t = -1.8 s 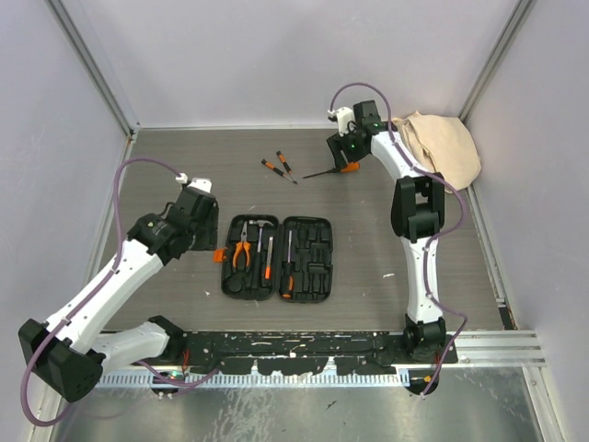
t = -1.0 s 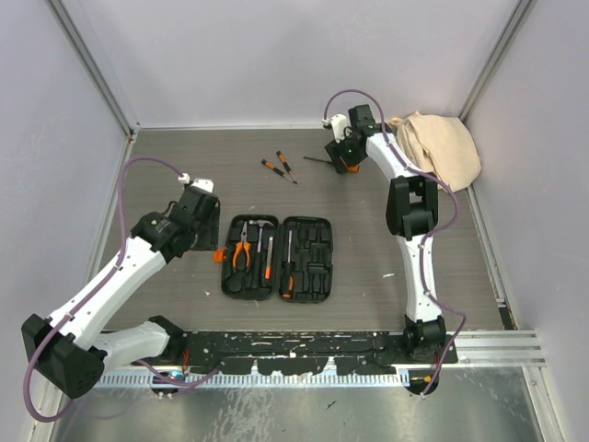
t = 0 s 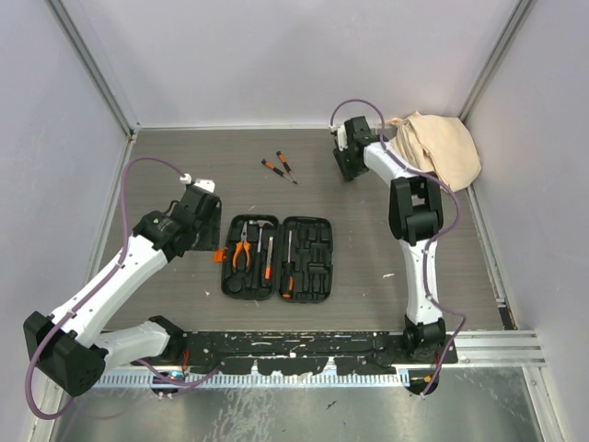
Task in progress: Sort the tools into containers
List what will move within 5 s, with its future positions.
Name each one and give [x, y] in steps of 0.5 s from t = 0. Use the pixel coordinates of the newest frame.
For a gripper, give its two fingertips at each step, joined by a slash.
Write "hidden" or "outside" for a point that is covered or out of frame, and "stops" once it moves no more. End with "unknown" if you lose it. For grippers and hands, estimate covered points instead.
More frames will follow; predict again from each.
large orange and black screwdriver: hidden [351, 173] [344, 209] [334, 228] [328, 236] [323, 243] [323, 248] [322, 253] [322, 255] [322, 252] [320, 249]
open black tool case: [277, 258] [277, 258] [277, 258] [282, 257] [290, 255] [297, 254] stops
robot's left gripper: [193, 239]/[212, 241] [204, 245]/[227, 244] [219, 258]/[245, 257] [229, 268]/[253, 265] [240, 274]/[264, 273] [224, 258]/[251, 255] [224, 260]/[250, 257] [226, 260]/[252, 258] [227, 262]/[252, 259] [228, 262]/[253, 260] [235, 244]/[260, 245]
robot's right gripper: [346, 179]/[354, 175] [350, 178]/[359, 178] [345, 228]/[353, 230] [340, 244]/[348, 247] [338, 250]/[346, 252] [325, 266]/[333, 266] [334, 268]/[343, 268] [327, 273]/[336, 270] [326, 279]/[335, 277] [325, 280]/[333, 278] [331, 250]/[341, 246]

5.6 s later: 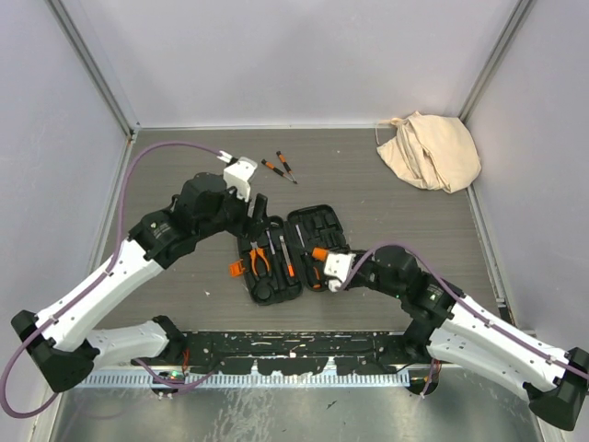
large orange and black screwdriver: [312, 250] [303, 260] [299, 261] [297, 256] [294, 243] [291, 230] [294, 222] [306, 222] [322, 225] [336, 231] [333, 234]
robot's left gripper: [247, 209]/[270, 221] [278, 242]/[291, 262] [285, 266]/[290, 276] [287, 272]/[288, 274] [282, 261]/[282, 262] [284, 245]/[285, 245] [289, 243]/[291, 244] [289, 241]/[296, 244] [268, 233]/[287, 240] [239, 252]/[255, 253] [239, 283]/[254, 284]
robot's right gripper: [330, 262]/[333, 251] [322, 263]/[321, 252] [321, 259]/[318, 249] [323, 262]/[320, 249] [322, 272]/[327, 246] [316, 220]/[330, 218] [296, 213]/[304, 222] [296, 216]/[300, 220] [317, 221]/[325, 222] [333, 226]/[341, 225] [330, 229]/[339, 228]

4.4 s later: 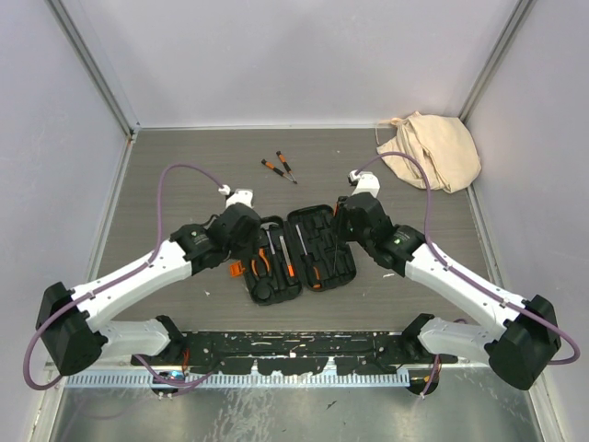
large orange and black screwdriver: [337, 230] [334, 233] [332, 234] [317, 238] [308, 242] stops
open black tool case: [297, 254] [297, 254] [295, 255] [287, 257] stops
robot's left gripper: [242, 246]/[257, 247] [238, 277]/[253, 278] [242, 285]/[246, 286] [228, 280]/[235, 279] [226, 256]/[244, 255] [226, 260]/[244, 259] [227, 262]/[244, 261] [227, 262]/[244, 261] [232, 254]/[250, 253] [256, 221]/[279, 221] [257, 207]/[282, 208]
robot's right gripper: [333, 223]/[342, 222] [330, 228]/[339, 227] [330, 230]/[339, 230] [320, 235]/[329, 234] [307, 239]/[315, 238] [304, 243]/[312, 243] [305, 242]/[313, 242] [300, 235]/[314, 235] [308, 230]/[323, 230] [331, 228]/[364, 227] [331, 234]/[354, 234]

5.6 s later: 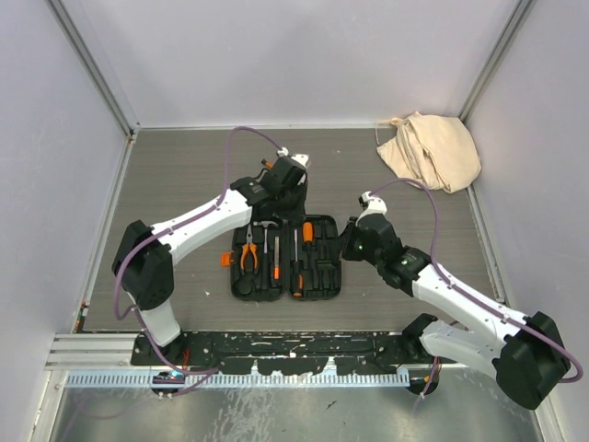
robot's left gripper: [303, 214]/[303, 214] [310, 212]/[311, 212] [304, 228]/[305, 228] [305, 229]/[310, 229] stops
robot's right gripper: [334, 243]/[335, 243] [328, 253]/[328, 253] [316, 263]/[319, 263] [314, 264]/[317, 264] [313, 265]/[316, 266] [309, 269]/[311, 269] [309, 269]/[311, 270] [311, 272]/[312, 272] stops

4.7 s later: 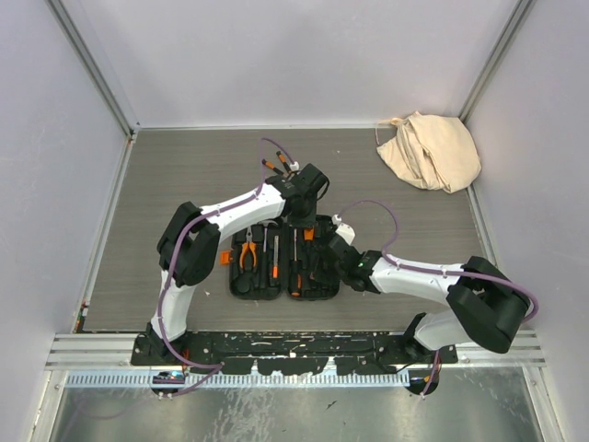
robot's left gripper: [308, 229]/[310, 229] [308, 229]/[309, 229] [308, 229]/[309, 229] [309, 226]/[310, 226] [309, 225]/[313, 225] [309, 227]/[314, 227] [307, 225]/[314, 225] [312, 235]/[318, 235] [313, 236]/[319, 237] [313, 235]/[320, 235] [316, 224]/[323, 225]
robot's right gripper: [310, 275]/[310, 275] [311, 275]/[311, 275] [312, 275]/[312, 275] [311, 272]/[311, 272] [313, 270]/[313, 270] [323, 270]/[324, 270] [334, 276]/[336, 276] stops

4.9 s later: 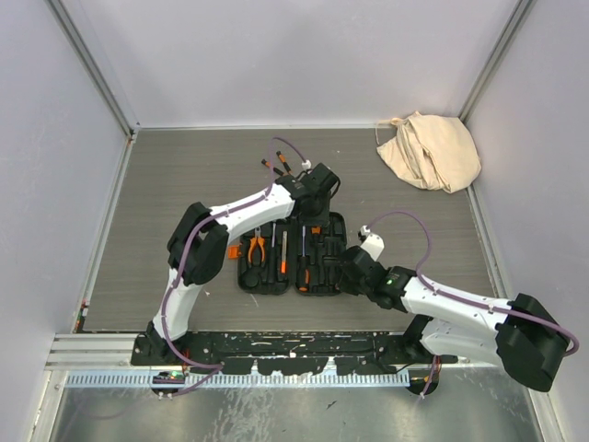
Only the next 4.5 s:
robot's right gripper: [335, 280]/[337, 280] [335, 278]/[337, 279] [320, 268]/[322, 269] [317, 269]/[319, 269] [318, 269]/[319, 270] [317, 268]/[318, 268] stops

